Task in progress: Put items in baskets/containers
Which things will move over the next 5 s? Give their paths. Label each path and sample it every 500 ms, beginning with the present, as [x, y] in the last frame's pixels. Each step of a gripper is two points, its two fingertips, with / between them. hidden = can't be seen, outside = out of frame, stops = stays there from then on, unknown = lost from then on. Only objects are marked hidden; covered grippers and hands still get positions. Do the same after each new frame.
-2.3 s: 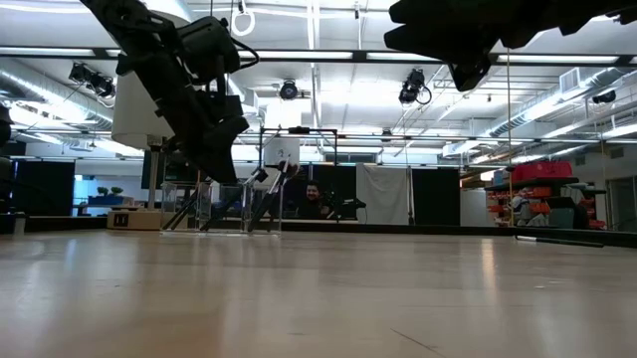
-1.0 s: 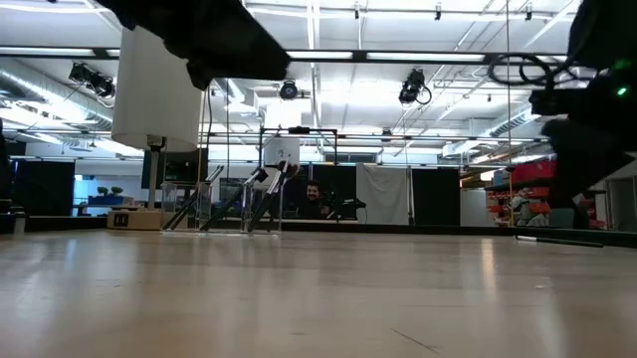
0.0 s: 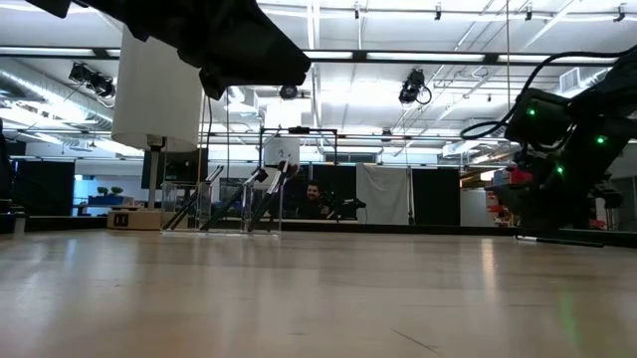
thin black makeup brush with silver ferrule: [558, 241] [558, 241] [557, 241] [552, 241] [547, 241] [535, 241] [484, 150] hidden hidden hidden hidden
robot's left gripper: [303, 79]/[307, 67] [301, 76]/[305, 64] [301, 76]/[305, 64] [301, 76]/[305, 64] [301, 76]/[305, 64] [301, 76]/[305, 64] [309, 89]/[314, 78] [372, 49]/[377, 30] outside outside outside
robot's right gripper: [522, 234]/[542, 232] [528, 237]/[542, 236] [526, 241]/[541, 241] [503, 245]/[516, 247] [506, 250]/[515, 250] [508, 250]/[509, 250] [440, 148]/[440, 148] outside outside [369, 12]/[369, 12] outside/[517, 1]

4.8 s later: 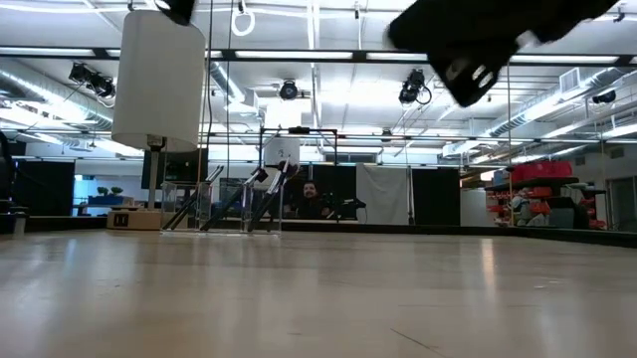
thin black makeup brush with silver ferrule: hidden hidden hidden hidden [358, 264] [381, 261] [387, 261] [390, 253] [396, 240] hidden hidden
robot's left gripper: outside outside outside outside outside outside outside outside [178, 23]/[172, 13] outside outside
robot's right gripper: [391, 43]/[390, 46] outside/[536, 159] outside outside [405, 301]/[405, 300] [459, 273]/[458, 272] [371, 245]/[378, 243] [366, 305]/[367, 304] [320, 123]/[321, 123] outside outside

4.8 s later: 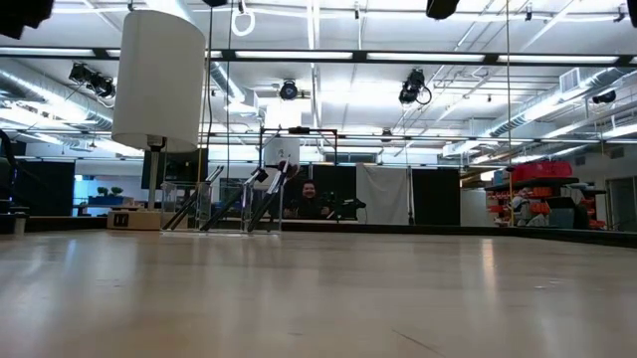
thin black makeup brush with silver ferrule: hidden hidden [367, 6] [226, 30] [195, 104] [187, 142] [191, 158] [195, 181] [196, 193] stops
robot's left gripper: outside outside outside outside [197, 91]/[198, 92] [199, 107]/[200, 108] [209, 121]/[210, 121] [211, 143]/[215, 144] [201, 138]/[211, 142] [223, 68]/[228, 64] [269, 15]/outside
robot's right gripper: outside outside outside outside outside/[376, 14] outside/[375, 12] outside/[375, 13] outside/[377, 19] outside/[377, 21] outside/[398, 41] outside

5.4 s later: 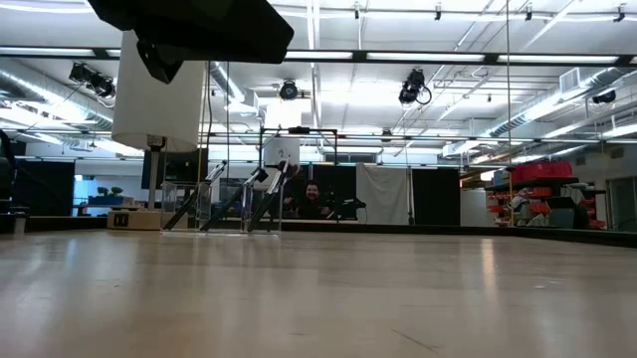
black makeup brush with angled tip: hidden hidden hidden hidden [626, 276] [617, 273] [611, 194] hidden hidden hidden hidden
robot's left gripper: [284, 54]/[288, 39] [287, 53]/[292, 38] [291, 44]/[296, 28] [291, 43]/[297, 26] [291, 44]/[296, 27] [291, 42]/[297, 25] [292, 40]/[296, 23] outside outside outside outside

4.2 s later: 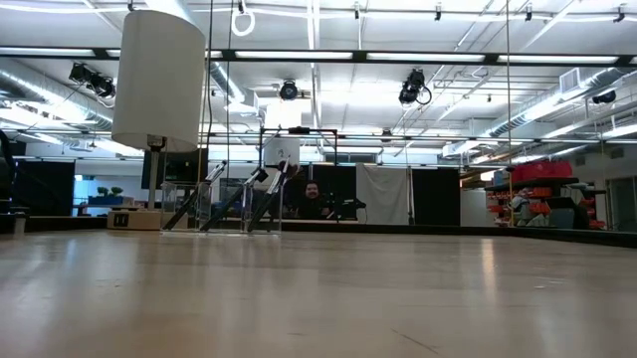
black makeup brush with angled tip: hidden hidden hidden hidden [366, 8] [320, 68] [263, 142] [265, 167] [266, 194] stops
robot's left gripper: outside outside outside outside outside [278, 27]/[279, 27] [271, 110]/[272, 110] [272, 137]/[273, 137] [268, 137]/[278, 137] [268, 55]/[274, 47] outside
robot's right gripper: outside outside outside outside outside outside [371, 26]/[378, 55] [374, 23]/[380, 52] [374, 23]/[380, 52] [375, 29]/[382, 58] outside/[423, 13]

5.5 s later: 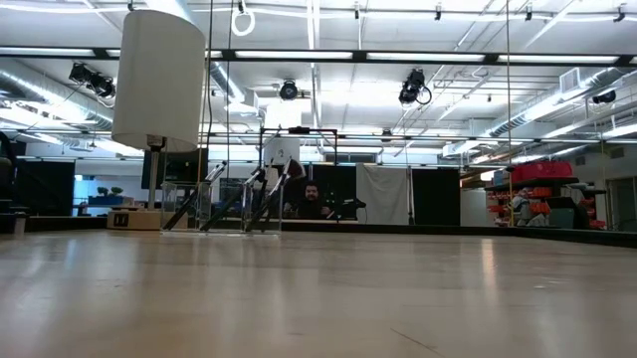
robot's left gripper: outside outside outside [149, 42]/[148, 42] [162, 56]/[162, 56] [159, 67]/[159, 67] [158, 67]/[158, 67] [158, 79]/[158, 79] stops
robot's right gripper: outside outside outside [557, 13]/[552, 17] [529, 42]/[529, 42] [540, 91]/[539, 91] [535, 64]/[535, 64] [516, 90]/[515, 90] [517, 89]/[514, 91] [523, 56]/[521, 58] [523, 54]/[521, 57]

